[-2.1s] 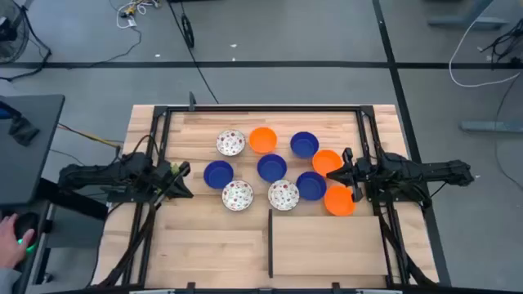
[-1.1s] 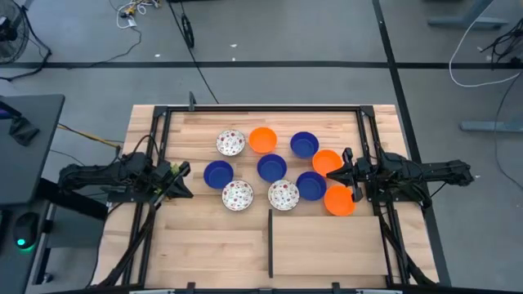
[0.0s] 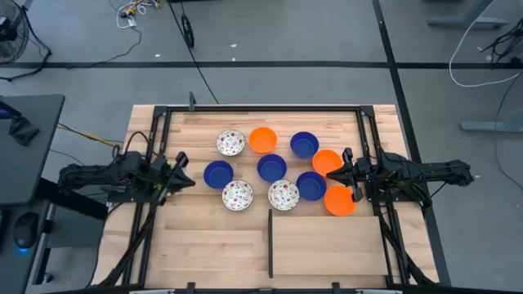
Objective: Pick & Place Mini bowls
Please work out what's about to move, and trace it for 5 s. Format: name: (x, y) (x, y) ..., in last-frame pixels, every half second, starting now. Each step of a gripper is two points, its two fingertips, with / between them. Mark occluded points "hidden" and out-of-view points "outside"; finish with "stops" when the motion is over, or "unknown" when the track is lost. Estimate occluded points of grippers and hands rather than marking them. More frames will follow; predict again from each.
white floral bowl: (237, 195) (237, 195) (237, 195) (237, 195) (239, 197) (242, 198) (251, 180) (262, 159) (262, 158) (264, 158) (306, 181)
robot's left gripper: (196, 182)/(196, 183) (217, 182)/(216, 183) (229, 206)/(227, 213) (233, 203)/(231, 211) (236, 212)/(236, 213) (238, 213)/(238, 213) (248, 193)/(248, 193) (257, 173)/(257, 173) (258, 172)/(257, 172) (262, 164)/(261, 169) (248, 149)/(248, 162)
robot's right gripper: (327, 177)/(326, 175) (327, 177)/(326, 175) (327, 177)/(326, 175) (327, 177)/(326, 175) (327, 176)/(326, 175) (336, 162)/(336, 161) (312, 167)/(312, 165) (283, 167)/(282, 157) (273, 170)/(270, 163) (274, 171)/(274, 170) (312, 201)/(312, 201)

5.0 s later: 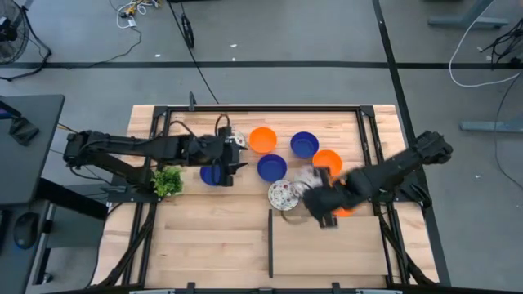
white floral bowl: (306, 181) (345, 228) (364, 243) (371, 244) stops
robot's left gripper: (248, 149)/(248, 162) (244, 171)/(245, 179) (243, 174)/(245, 181) (243, 174)/(245, 181) (244, 174)/(245, 181) (244, 175)/(245, 182) (243, 188)/(243, 195) (241, 193)/(242, 201) stops
robot's right gripper: (312, 201)/(312, 201) (351, 254)/(351, 254) (361, 265)/(361, 265) (366, 266)/(367, 265) (365, 262)/(366, 260) (364, 269)/(368, 258) (311, 242)/(313, 229) (309, 208)/(308, 201) (309, 204)/(308, 199) (308, 201)/(308, 199) (309, 192)/(309, 192)

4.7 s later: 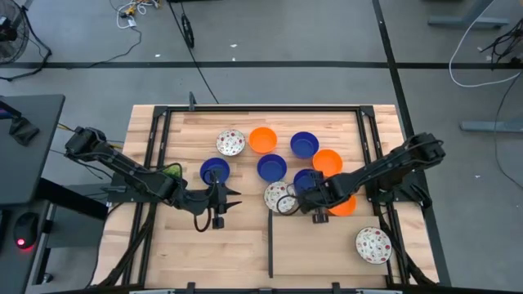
blue bowl: (308, 183) (304, 176) (315, 232) (321, 235) (328, 238) (335, 241) stops
robot's left gripper: (241, 194)/(242, 201) (241, 194)/(242, 201) (241, 194)/(242, 201) (241, 194)/(242, 201) (241, 194)/(242, 201) (241, 194)/(242, 201) (241, 194)/(242, 201) (241, 194)/(242, 201) (241, 194)/(241, 201) (247, 173)/(249, 179) (252, 146)/(252, 153)
robot's right gripper: (309, 198)/(309, 197) (304, 195)/(304, 195) (319, 249)/(319, 249) (329, 261)/(329, 261) (334, 254)/(334, 253) (333, 260)/(333, 259) (333, 263)/(333, 259) (330, 265)/(329, 256) (290, 217)/(293, 210) (289, 206)/(291, 200) (290, 210)/(292, 204)

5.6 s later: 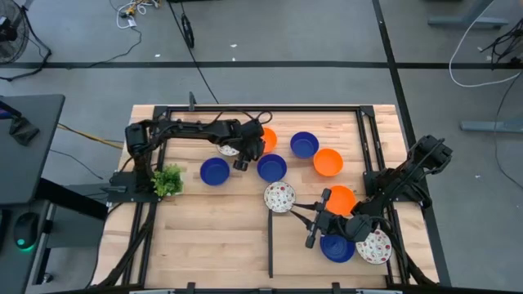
orange bowl: (262, 140) (262, 138) (262, 136) (270, 154) (277, 175) (279, 180) (288, 200) (294, 230) (296, 248) stops
robot's left gripper: (256, 148)/(254, 155) (257, 148)/(255, 152) (256, 149)/(256, 150) (264, 161)/(264, 161) (268, 192)/(268, 192) (269, 191)/(268, 192) (258, 161)/(256, 171) (242, 162)/(242, 170) (238, 173)/(238, 180) (245, 213)/(244, 220) (237, 242)/(235, 248)
robot's right gripper: (290, 210)/(292, 204) (290, 211)/(292, 205) (293, 206)/(295, 200) (295, 194)/(296, 188) (288, 198)/(285, 188) (283, 199)/(281, 195) (288, 218)/(288, 217) (295, 249)/(295, 249) (292, 268)/(292, 268) stops

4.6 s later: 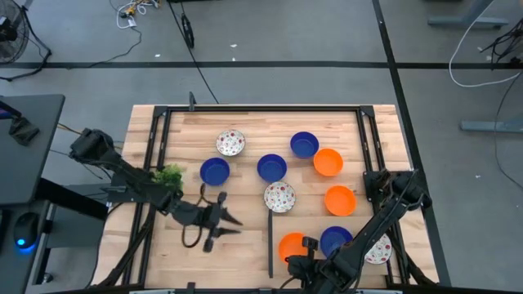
robot's left gripper: (243, 226)/(241, 233) (238, 243)/(236, 249) (240, 241)/(238, 248) (240, 241)/(238, 248) (240, 241)/(238, 248) (240, 241)/(238, 248) (240, 241)/(238, 248) (240, 239)/(238, 246) (241, 229)/(240, 236) (244, 219)/(243, 226) (245, 217)/(244, 223)
robot's right gripper: (290, 267)/(290, 267) (291, 269)/(291, 269) (293, 276)/(294, 271) (286, 272)/(287, 261) (289, 272)/(289, 263) (318, 271)/(318, 270) (306, 266)/(306, 265) (313, 215)/(314, 215) (323, 176)/(324, 174) (298, 164)/(302, 155) (298, 160)/(300, 156)

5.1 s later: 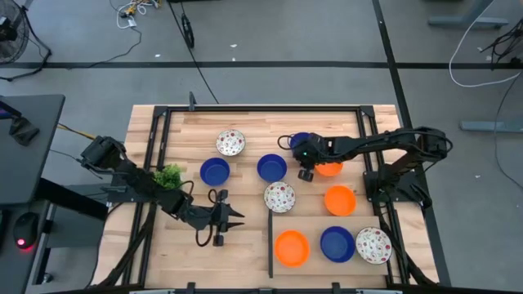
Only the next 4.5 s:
blue bowl: (303, 145) (304, 150) (308, 163) (330, 219) (344, 246) (341, 246) (338, 241) stops
robot's right gripper: (299, 160)/(300, 157) (299, 162)/(299, 162) (305, 181)/(305, 181) (333, 246)/(333, 246) (339, 263)/(339, 263) (336, 257)/(336, 257) (336, 258)/(336, 258) (334, 260)/(335, 259) (328, 262)/(329, 252) (299, 232)/(301, 223)

